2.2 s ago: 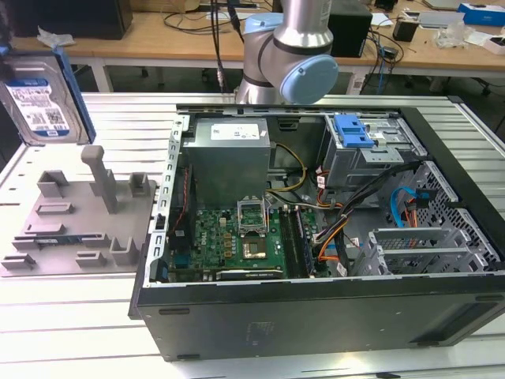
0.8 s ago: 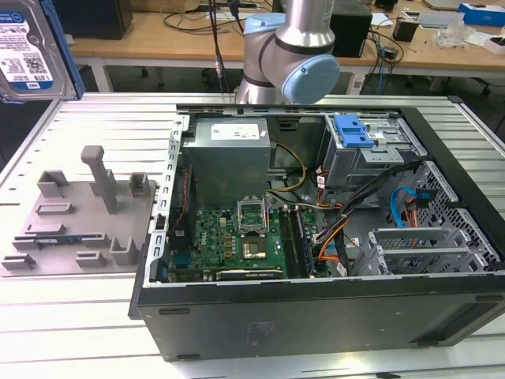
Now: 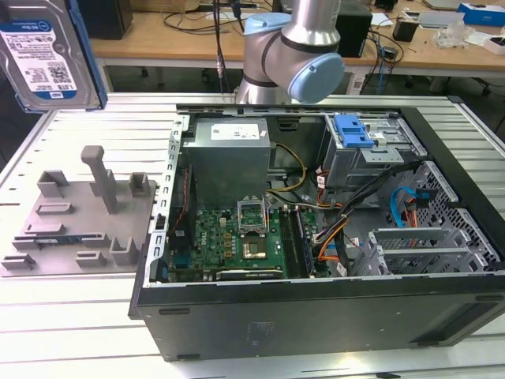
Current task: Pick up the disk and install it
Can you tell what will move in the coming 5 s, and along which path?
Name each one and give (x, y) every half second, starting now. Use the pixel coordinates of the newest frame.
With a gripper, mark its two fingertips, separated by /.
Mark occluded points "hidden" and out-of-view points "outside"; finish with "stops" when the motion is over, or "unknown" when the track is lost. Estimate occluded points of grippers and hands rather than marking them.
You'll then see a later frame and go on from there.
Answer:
hard disk in blue caddy: (45, 51) (60, 56) (74, 60) (91, 65) (107, 71) (124, 77) (144, 83) (165, 90) (184, 96) (214, 105) (245, 114)
gripper: (4, 16)/outside (20, 21)/(10, 30) (36, 25)/(27, 34) (56, 31)/(47, 40) (75, 37)/(67, 47) (95, 43)/(88, 54) (113, 48)/(107, 60) (132, 53)/(127, 65) (153, 59)/(150, 72) (179, 67)/(177, 80) (210, 75)/(210, 90)

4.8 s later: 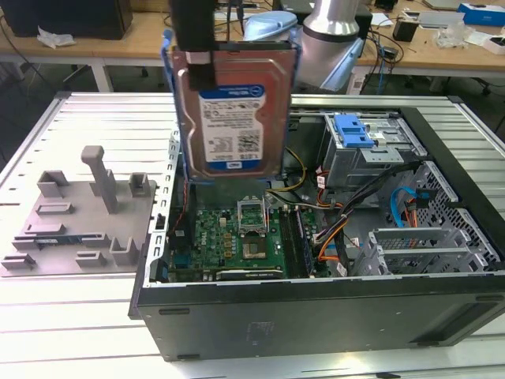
hard disk in blue caddy: (233, 111) (269, 120) (306, 130) (333, 136) (338, 136) (340, 136) (342, 136) (346, 137) (349, 137) (353, 138) (354, 139)
gripper: (198, 72)/(197, 86) (236, 82)/(238, 98) (274, 90)/(279, 106) (304, 94)/(311, 111) (306, 94)/(313, 111) (307, 94)/(315, 111) (309, 94)/(316, 111) (310, 94)/(318, 111) (314, 94)/(322, 111) (322, 95)/(330, 113) (322, 97)/(331, 115)

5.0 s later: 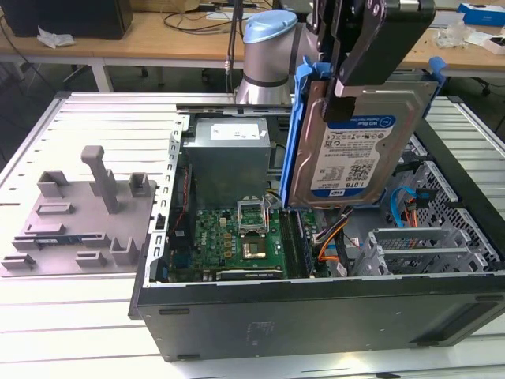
hard disk in blue caddy: (354, 139) (361, 141) (361, 142) (363, 143) (373, 145) (393, 147) (421, 148) (448, 149) (461, 150) (465, 151) (469, 151)
gripper: (322, 97)/(331, 115) (329, 99)/(337, 117) (331, 100)/(338, 119) (331, 100)/(339, 119) (342, 103)/(350, 122) (369, 106)/(379, 125) (391, 107)/(403, 126) (420, 109)/(434, 128) (448, 110)/(463, 129) stops

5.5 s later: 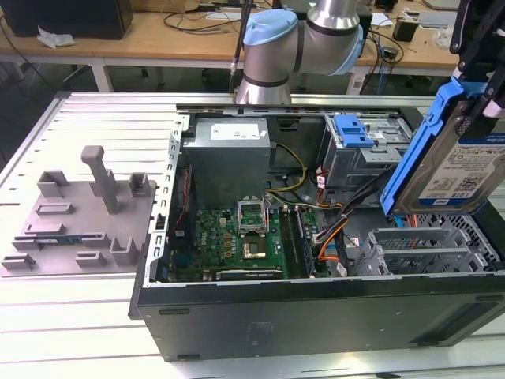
hard disk in blue caddy: (473, 152) (473, 154) (474, 157) (474, 159) (474, 162) (473, 166) (472, 168) (470, 171) (469, 175) (468, 179) (466, 182)
gripper: (453, 111)/(468, 130) (453, 113)/(469, 132) (453, 116)/(468, 136) (454, 119)/(470, 138) (453, 123)/(469, 142) (452, 126)/(467, 146) (451, 130)/(466, 149) (449, 133)/(464, 152) (448, 138)/(462, 157) (446, 142)/(461, 161) (445, 144)/(460, 164)

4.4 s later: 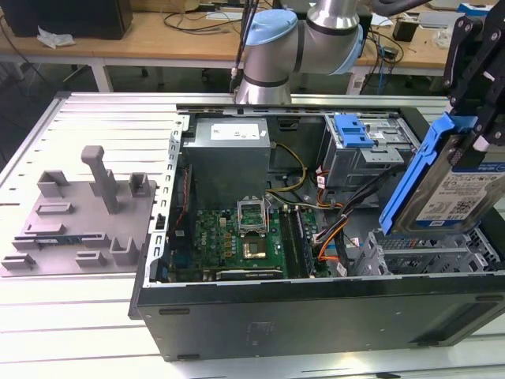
hard disk in blue caddy: (468, 178) (467, 181) (465, 184) (464, 187) (463, 190) (460, 194) (458, 198) (457, 200) (456, 202) (454, 204) (453, 206)
gripper: (447, 141)/(461, 160) (445, 144)/(460, 163) (444, 147)/(459, 166) (443, 151)/(457, 170) (441, 155)/(456, 174) (438, 160)/(452, 179) (436, 164)/(450, 183) (434, 167)/(448, 186) (433, 169)/(447, 188) (432, 171)/(446, 190) (431, 174)/(444, 193)

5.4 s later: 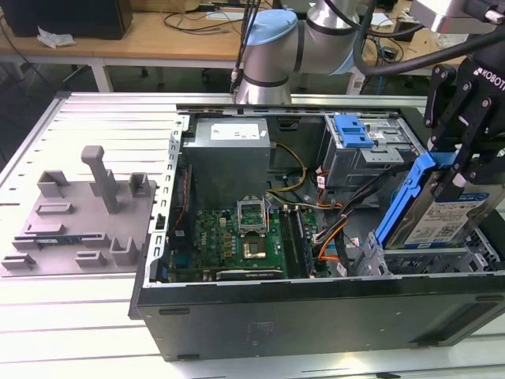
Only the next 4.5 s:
hard disk in blue caddy: (452, 207) (451, 208) (450, 210) (448, 212) (446, 215) (439, 224) (423, 240) (407, 256) (404, 259) (404, 259)
gripper: (430, 174)/(444, 193) (429, 176)/(443, 195) (428, 177)/(441, 196) (427, 180)/(440, 198) (425, 183)/(437, 202) (422, 187)/(434, 206) (420, 191)/(432, 209) (417, 187)/(435, 215) stops

